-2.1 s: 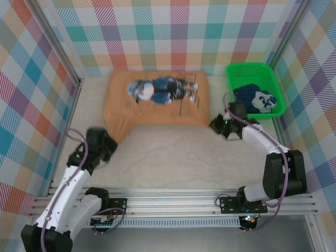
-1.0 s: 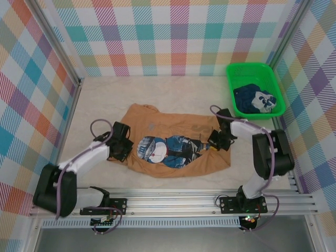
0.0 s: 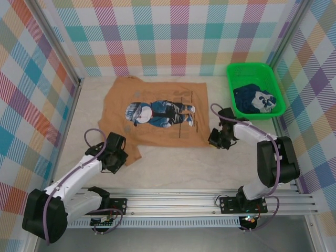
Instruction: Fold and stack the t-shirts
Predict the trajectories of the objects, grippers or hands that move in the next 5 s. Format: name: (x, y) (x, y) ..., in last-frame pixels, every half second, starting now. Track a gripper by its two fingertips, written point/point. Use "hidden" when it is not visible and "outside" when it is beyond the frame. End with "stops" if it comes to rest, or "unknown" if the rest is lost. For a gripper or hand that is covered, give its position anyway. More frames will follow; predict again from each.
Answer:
orange printed t-shirt: (151, 116) (156, 121) (156, 121) (156, 125) (154, 132) (153, 137) (153, 137) (153, 137) (153, 137) stops
robot's left gripper: (121, 161)/(121, 161) (116, 157)/(124, 147) (128, 107)/(129, 106) (118, 126)/(118, 125) (115, 87)/(117, 82) (129, 93)/(132, 88) (129, 94)/(132, 89) (132, 94)/(132, 94) (140, 88)/(140, 88) (146, 81)/(146, 81) (144, 85)/(156, 80)
robot's right gripper: (211, 145)/(211, 145) (216, 148)/(222, 151) (202, 117)/(203, 118) (190, 123)/(192, 124) (191, 131)/(193, 132) stops

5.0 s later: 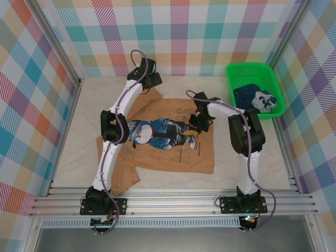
orange printed t-shirt: (156, 137) (156, 137) (153, 136) (149, 136) (154, 132) (163, 124) stops
robot's left gripper: (144, 85)/(156, 80) (128, 87)/(132, 83) (120, 98)/(123, 95) (110, 102)/(115, 96) (132, 95)/(133, 93) (140, 84)/(145, 76) (118, 135)/(125, 128) (129, 179)/(137, 174) (130, 185)/(135, 181) (126, 173)/(126, 173) (119, 175)/(120, 175)
robot's right gripper: (191, 132)/(193, 133) (195, 120)/(199, 122) (190, 118)/(195, 121) (183, 117)/(188, 120) (188, 109)/(192, 112) (197, 103)/(201, 107) (206, 109)/(212, 114) (212, 141)/(218, 147) (211, 142)/(218, 147) (220, 143)/(226, 147) (223, 147)/(226, 150)

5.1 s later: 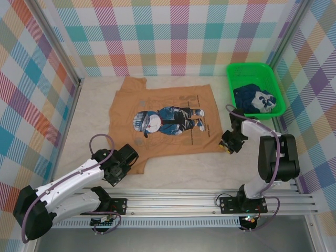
orange printed t-shirt: (161, 125) (161, 125) (160, 129) (160, 122) (160, 120) stops
robot's left gripper: (119, 175)/(120, 175) (116, 175)/(116, 174) (114, 170)/(114, 170) (124, 122)/(124, 122) (122, 111)/(122, 111) (115, 110)/(115, 110) (115, 109)/(116, 109) (108, 114)/(118, 109) (98, 151)/(102, 141) (107, 146)/(107, 141) (106, 146)/(106, 144)
robot's right gripper: (223, 147)/(226, 151) (223, 151)/(223, 151) (221, 162)/(221, 162) (217, 140)/(217, 140) (216, 132)/(216, 132) (218, 128)/(218, 128) (218, 126)/(218, 126) (214, 122)/(222, 127) (212, 141)/(218, 146) (211, 142)/(217, 147) (213, 141)/(218, 145)

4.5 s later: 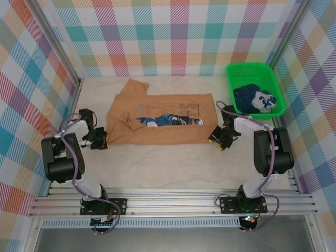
orange printed t-shirt: (160, 117) (161, 118) (161, 119) (161, 119) (161, 119) (161, 119) (160, 121) (158, 124) (156, 127) (157, 131) (158, 135)
robot's left gripper: (107, 146)/(107, 141) (106, 147)/(106, 144) (102, 150)/(102, 146) (109, 148)/(108, 141) (111, 147)/(111, 143) (109, 144)/(109, 144) (105, 146)/(105, 146) (100, 151)/(100, 150) (101, 161)/(101, 161) (97, 165)/(97, 165) (90, 166)/(94, 158)
robot's right gripper: (211, 142)/(217, 147) (213, 141)/(218, 145) (218, 144)/(218, 144) (218, 144)/(218, 144) (218, 144)/(218, 144) (218, 144)/(218, 144) (219, 144)/(219, 144) (220, 142)/(220, 142) (219, 146)/(220, 146) (222, 163)/(222, 163) (220, 161)/(227, 166)

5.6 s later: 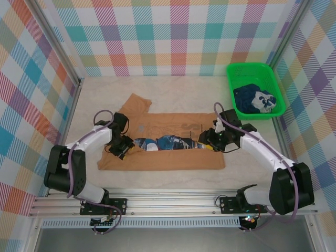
orange printed t-shirt: (159, 140) (159, 140) (159, 140) (159, 140) (159, 140) (159, 139) (160, 138) (160, 138) (160, 142) (158, 149) (158, 149)
robot's left gripper: (125, 156)/(131, 150) (130, 151)/(130, 151) (142, 138)/(142, 138) (143, 134)/(151, 131) (125, 136)/(126, 136) (132, 130)/(133, 129) (125, 128)/(131, 125) (116, 148)/(118, 147) (107, 164)/(109, 163) (101, 159)/(105, 154) (120, 108)/(125, 104)
robot's right gripper: (199, 141)/(205, 145) (199, 141)/(203, 144) (200, 141)/(203, 144) (201, 144)/(204, 146) (201, 149)/(204, 151) (201, 149)/(203, 151) (202, 149)/(205, 151) (212, 153)/(214, 155) (214, 161)/(218, 163) (213, 157)/(220, 161) (216, 122)/(222, 125)

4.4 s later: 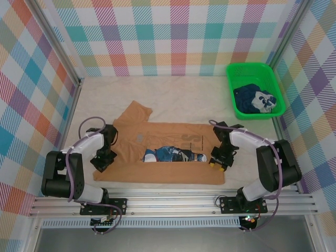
orange printed t-shirt: (158, 149) (158, 149) (158, 149) (158, 149) (158, 149) (158, 149) (158, 149) (158, 149) (160, 155) (159, 161) (159, 162)
robot's left gripper: (102, 170)/(105, 167) (115, 112)/(120, 107) (126, 102)/(131, 98) (127, 96)/(132, 92) (130, 100)/(136, 97) (132, 102)/(135, 101) (133, 102)/(133, 102) (125, 96)/(125, 96) (106, 120)/(106, 119) (97, 153)/(97, 153) (96, 157)/(96, 157)
robot's right gripper: (213, 166)/(219, 169) (217, 124)/(223, 127) (215, 123)/(221, 125) (219, 124)/(219, 124) (218, 124)/(218, 124) (217, 124)/(217, 124) (216, 124)/(216, 124) (216, 123)/(216, 123) (220, 130)/(220, 130) (222, 149)/(222, 149) (223, 151)/(223, 151)

